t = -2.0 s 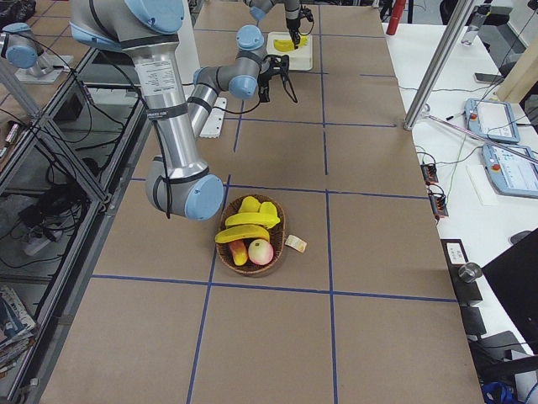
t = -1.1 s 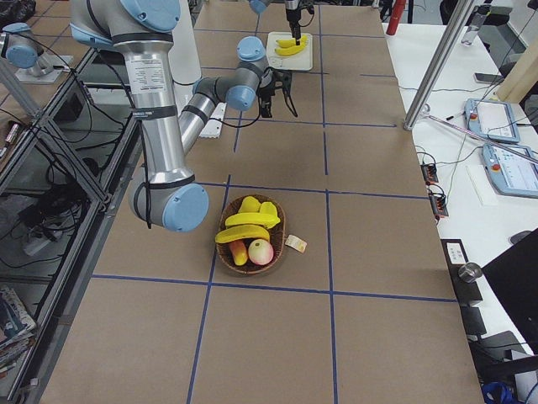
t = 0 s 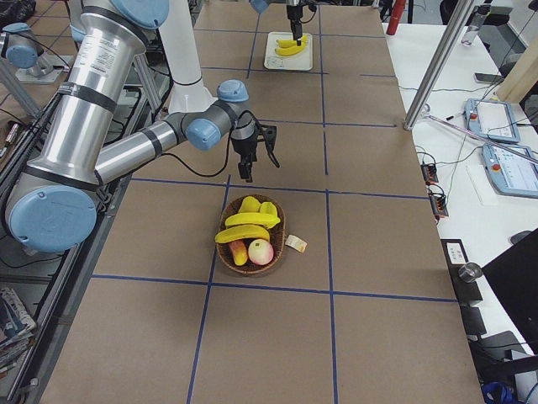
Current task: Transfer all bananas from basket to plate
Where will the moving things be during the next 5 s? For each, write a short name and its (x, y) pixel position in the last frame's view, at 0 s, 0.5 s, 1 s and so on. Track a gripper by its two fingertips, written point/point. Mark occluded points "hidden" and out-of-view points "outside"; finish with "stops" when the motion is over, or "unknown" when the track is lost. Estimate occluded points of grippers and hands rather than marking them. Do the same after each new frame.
yellow banana: (252, 220) (252, 220) (252, 220) (252, 220) (252, 220) (256, 209) (265, 187) (273, 165) (282, 137) (289, 105) (286, 95)
robot's left gripper: (296, 41)/(299, 47) (296, 42)/(299, 47) (296, 42)/(300, 47) (296, 42)/(300, 47) (296, 42)/(300, 47) (296, 42)/(300, 47) (296, 43)/(300, 48) (297, 44)/(300, 49) (297, 52)/(299, 55) (292, 58)/(296, 58) (283, 71)/(287, 67)
robot's right gripper: (255, 162)/(250, 181) (251, 181)/(250, 200) (248, 198)/(248, 217) (244, 205)/(244, 224) (243, 209)/(242, 225) (242, 214)/(242, 224) (240, 206)/(239, 214) (247, 171)/(247, 181) (275, 133)/(276, 142) (276, 101)/(276, 109) (270, 85)/(270, 93)

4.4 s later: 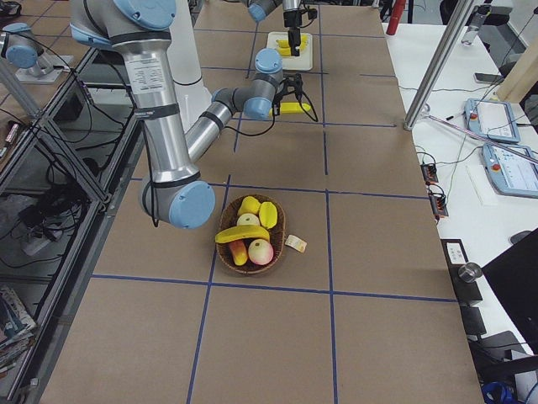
yellow banana: (289, 108) (286, 97) (283, 87) (281, 80) (281, 80) (281, 79) (283, 79) (286, 70) (288, 59) stops
robot's left gripper: (294, 57)/(298, 58) (285, 68)/(289, 65) (280, 77)/(284, 74) (279, 84)/(282, 81) (280, 85)/(282, 84) (280, 85)/(282, 84) (285, 84)/(286, 83) (294, 73)/(296, 75) (293, 58)/(295, 60) (293, 56)/(295, 59) (293, 51)/(296, 58)
robot's right gripper: (277, 108)/(278, 116) (271, 87)/(271, 95) (269, 81)/(269, 89) (267, 78)/(268, 86) (267, 78)/(267, 86) (266, 73)/(267, 88) (264, 67)/(265, 88) (265, 81)/(265, 101) (267, 87)/(267, 107) stops

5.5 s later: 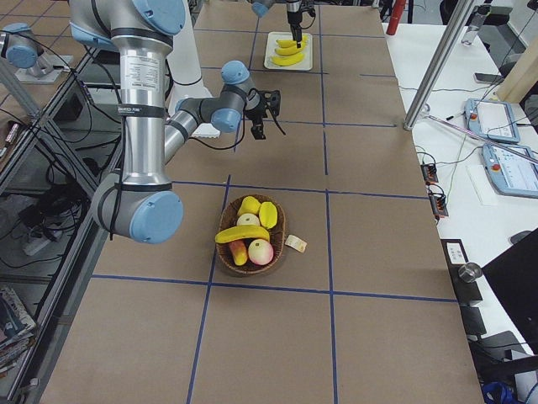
yellow banana: (242, 233) (242, 233) (242, 233) (242, 233) (242, 233) (242, 233) (242, 232) (243, 227) (246, 220) (279, 191) (291, 161)
robot's left gripper: (295, 43)/(299, 49) (296, 41)/(300, 47) (297, 42)/(301, 48) (298, 43)/(302, 48) (298, 44)/(302, 50) (298, 45)/(302, 50) (298, 45)/(302, 50) (298, 45)/(302, 50) (298, 45)/(302, 50) (299, 45)/(303, 50) (300, 54)/(305, 57)
robot's right gripper: (266, 117)/(264, 137) (264, 150)/(261, 169) (253, 184)/(254, 206) (244, 209)/(244, 232) (238, 221)/(238, 244) (234, 224)/(234, 247) (232, 225)/(232, 245) (232, 231)/(232, 241) (235, 215)/(234, 226) (262, 191)/(263, 202) (289, 150)/(291, 160)

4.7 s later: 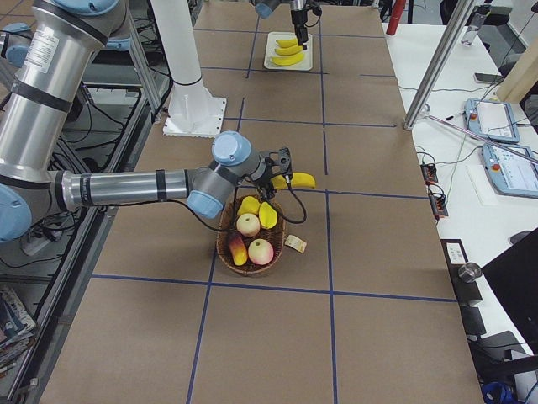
yellow banana: (291, 181) (291, 150) (291, 119) (292, 88) (288, 81) (287, 80) (287, 80) (286, 80) (287, 78) (292, 73) (294, 61)
robot's left gripper: (300, 47)/(305, 51) (299, 57)/(305, 58) (299, 62)/(305, 58) (296, 70)/(303, 64) (293, 75)/(299, 69) (287, 81)/(292, 76) (283, 83)/(288, 79) (283, 85)/(286, 82) (284, 85)/(286, 84) (289, 81)/(291, 81) (299, 65)/(300, 66)
robot's right gripper: (273, 180)/(274, 192) (291, 133)/(293, 143) (286, 101)/(287, 111) (277, 86)/(279, 95) (272, 82)/(274, 90) (271, 81)/(272, 89) (271, 80)/(272, 89) (271, 79)/(272, 88) (272, 73)/(275, 93) (271, 73)/(274, 94) (270, 79)/(273, 99)

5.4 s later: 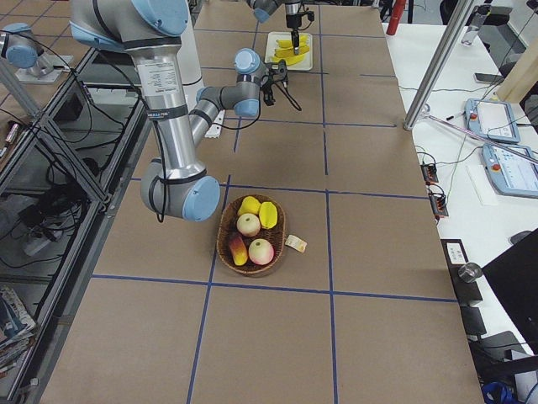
robot's left gripper: (296, 55)/(296, 56) (293, 50)/(294, 52) (293, 50)/(294, 52) (292, 48)/(293, 53) (292, 43)/(294, 49) (304, 20)/(303, 27) outside/(304, 6) outside/(297, 1) outside/(290, 3) stops
robot's right gripper: (270, 80)/(273, 101) (271, 81)/(273, 102) (271, 82)/(273, 102) (271, 83)/(273, 104) (280, 93)/(282, 114) (297, 128)/(301, 147) (308, 173)/(317, 194) (313, 230)/(326, 255) (297, 261)/(307, 290) (289, 268)/(292, 301) (288, 268)/(288, 301)

